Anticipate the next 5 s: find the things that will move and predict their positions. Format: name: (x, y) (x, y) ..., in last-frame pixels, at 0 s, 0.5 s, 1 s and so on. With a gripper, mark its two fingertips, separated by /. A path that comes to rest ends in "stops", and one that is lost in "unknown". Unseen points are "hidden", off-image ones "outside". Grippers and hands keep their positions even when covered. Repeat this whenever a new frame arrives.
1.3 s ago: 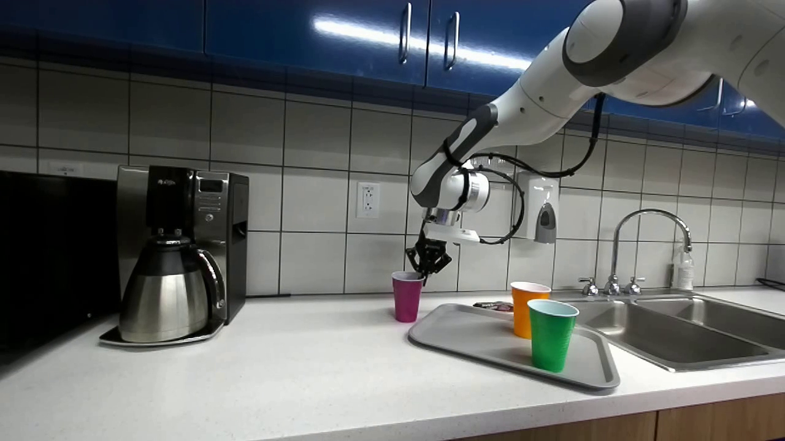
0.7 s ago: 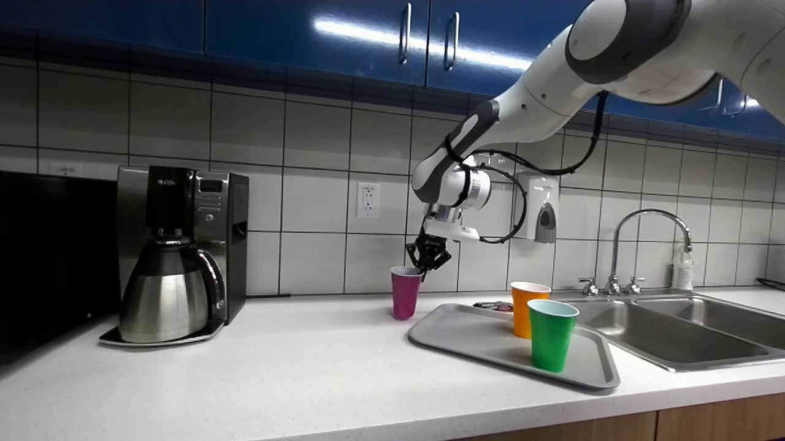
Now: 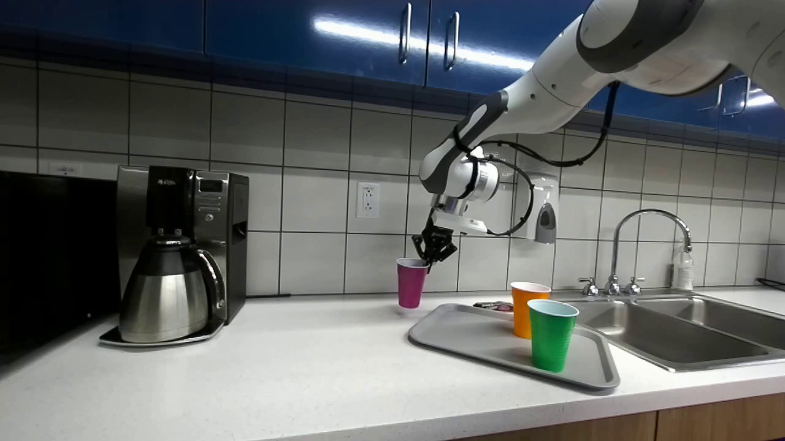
purple plastic cup: (411, 283) (420, 282) (436, 284) (445, 292) (452, 301) (455, 308) stops
gripper: (426, 272)/(425, 272) (434, 270)/(433, 270) (450, 272)/(448, 272) (456, 279)/(455, 279) (462, 286)/(461, 286) (464, 291)/(463, 291) (468, 294)/(463, 295) (475, 290)/(461, 291) (483, 278)/(466, 279) (490, 272)/(473, 273) (495, 268)/(477, 270)

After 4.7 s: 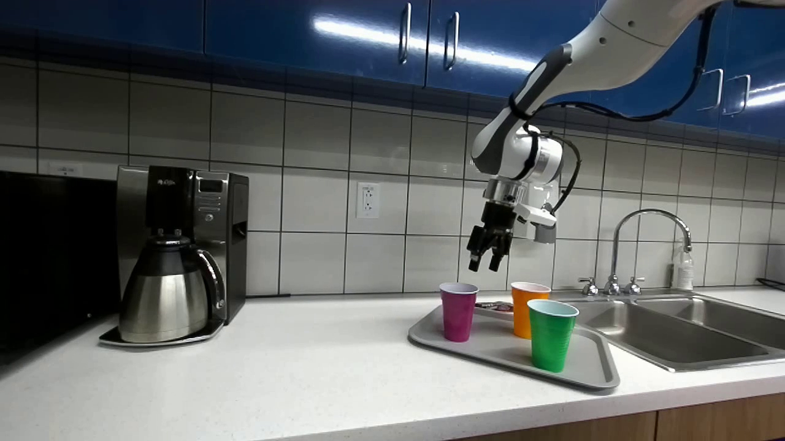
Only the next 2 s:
gripper: (492, 270)/(475, 272) (498, 267)/(479, 269) (516, 261)/(495, 263) (541, 257)/(520, 260) (566, 260)/(546, 265)

